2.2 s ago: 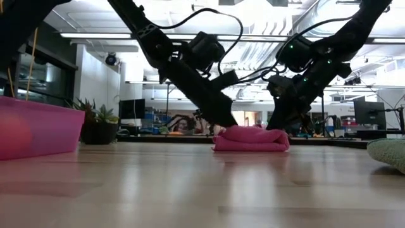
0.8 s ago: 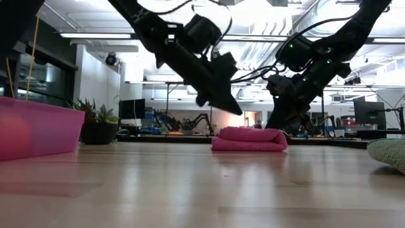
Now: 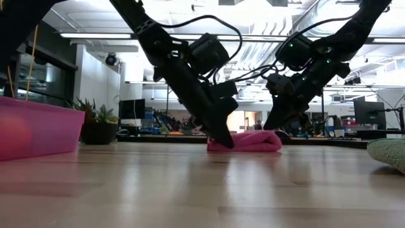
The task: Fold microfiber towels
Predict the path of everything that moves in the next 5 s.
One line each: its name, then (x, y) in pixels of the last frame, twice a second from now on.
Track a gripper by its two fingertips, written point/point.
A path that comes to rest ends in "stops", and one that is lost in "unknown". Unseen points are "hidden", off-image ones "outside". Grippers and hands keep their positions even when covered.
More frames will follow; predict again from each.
pink microfiber towel: (245, 141) (241, 141) (239, 141) stops
robot's left gripper: (231, 147)/(231, 147) (228, 138)/(228, 138) (218, 113)/(218, 113) (221, 112)/(221, 112) (198, 110)/(198, 110) (211, 144)/(211, 144) (209, 146)/(209, 146) (209, 146)/(209, 146) (210, 147)/(210, 147) (207, 149)/(207, 149) (189, 143)/(189, 143)
robot's right gripper: (265, 130)/(265, 130) (263, 128)/(263, 128) (259, 107)/(259, 107) (262, 104)/(262, 104) (266, 108)/(266, 108) (269, 135)/(269, 135) (269, 137)/(269, 137) (268, 137)/(268, 137) (255, 142)/(255, 142) (256, 147)/(256, 147) (258, 150)/(258, 151)

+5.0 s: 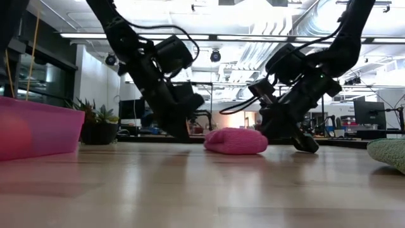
pink microfiber towel: (236, 141) (236, 141) (236, 141) (236, 141) (236, 141) (236, 141) (235, 141) (231, 141) (228, 136) (225, 109) (220, 71)
robot's left gripper: (189, 143)/(189, 143) (185, 104)/(185, 104) (168, 51)/(168, 51) (166, 50)/(166, 50) (166, 53)/(166, 53) (165, 56)/(165, 56) (165, 58)/(165, 58) (164, 60)/(164, 60) (164, 60)/(164, 60) (165, 54)/(165, 53) (179, 42)/(180, 39)
robot's right gripper: (258, 150)/(258, 151) (261, 121)/(261, 121) (251, 103)/(251, 103) (247, 95)/(251, 103) (245, 105)/(257, 115) (246, 124)/(262, 134) (238, 138)/(255, 150) (227, 140)/(245, 153) (229, 149)/(236, 154) (225, 116)/(225, 117) (224, 67)/(224, 67)

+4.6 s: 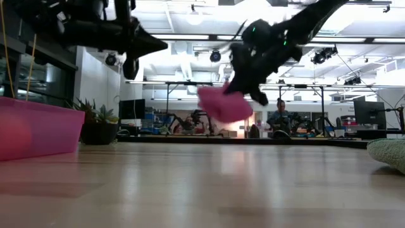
pink microfiber towel: (225, 104) (219, 71) (218, 69) (215, 63) (214, 61) (211, 61) (206, 61) (128, 51) (86, 62) (43, 74) (37, 78)
robot's left gripper: (167, 48)/(167, 48) (183, 41)/(185, 34) (194, 53)/(197, 31) (205, 58)/(209, 32) (210, 55)/(211, 30) (210, 61)/(212, 45) (203, 56)/(203, 56) (131, 44)/(131, 44) (62, 29)/(62, 29) (40, 53)/(40, 53) (30, 77)/(30, 77)
robot's right gripper: (224, 100)/(224, 100) (224, 68)/(224, 68) (222, 65)/(222, 65) (221, 60)/(221, 60) (218, 57)/(218, 57) (218, 57)/(218, 57) (219, 56)/(219, 59) (235, 65)/(239, 72) (235, 69)/(241, 76) (237, 71)/(243, 77) (240, 74)/(246, 79)

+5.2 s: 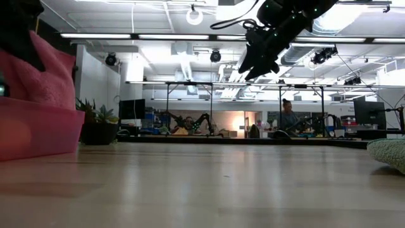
pink microfiber towel: (38, 79) (26, 84) (31, 84) (47, 78) (33, 89) (34, 88) (33, 87) (29, 95) (27, 108) (28, 119) (28, 119)
robot's left gripper: (43, 72)/(43, 72) (5, 84)/(5, 84) (21, 88)/(21, 88) (50, 67)/(50, 66) (29, 85)/(29, 85) (33, 80)/(33, 80) (25, 87)/(27, 87) (5, 92)/(16, 89) outside/(9, 75) (17, 60)/(27, 47) (70, 43)/(71, 42)

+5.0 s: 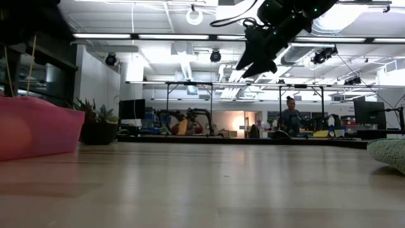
green microfiber towel: (391, 154) (391, 154) (391, 154) (391, 154) (391, 154) (391, 154) (391, 154) (391, 154) (385, 139) (277, 128) (223, 124)
robot's left gripper: (70, 43)/(71, 42) (168, 26)/(168, 26) (191, 33)/(191, 33) (181, 9)/(181, 9) (169, 6)/(169, 6) (169, 6)/(169, 6) (169, 6)/(169, 6) (170, 7)/(170, 7) (170, 5)/(170, 5) outside (171, 37)/(171, 36)
robot's right gripper: (237, 70)/(243, 77) (234, 57)/(237, 69) (227, 47)/(228, 58) (245, 51)/(249, 68) (385, 16)/outside outside outside outside outside (251, 54)/(251, 54) (255, 73)/(255, 73)

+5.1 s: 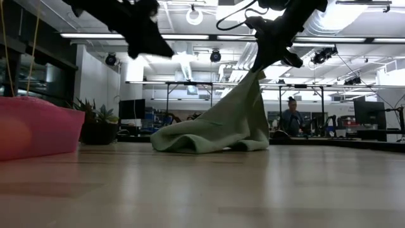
green microfiber towel: (222, 124) (222, 124) (221, 124) (216, 123) (216, 123) (215, 101) (213, 90) (212, 96) (212, 103) (216, 111) (219, 119)
robot's left gripper: (172, 53)/(173, 51) (181, 111)/(183, 103) (162, 138)/(163, 133) (140, 138)/(139, 134) (146, 138)/(145, 136) (156, 75)/(156, 75) (161, 13)/(161, 13) (152, 28)/(152, 28) (130, 75)/(130, 75) (84, 85)/(84, 85) (113, 94)/(113, 94)
robot's right gripper: (255, 73)/(255, 73) (254, 72)/(254, 72) (254, 72)/(254, 72) (254, 72)/(254, 72) (254, 72)/(254, 72) (264, 49)/(264, 49) (271, 30)/(271, 30) (272, 26)/(272, 26) (292, 71)/(292, 71) (346, 79)/(346, 79) (320, 90)/(320, 90)

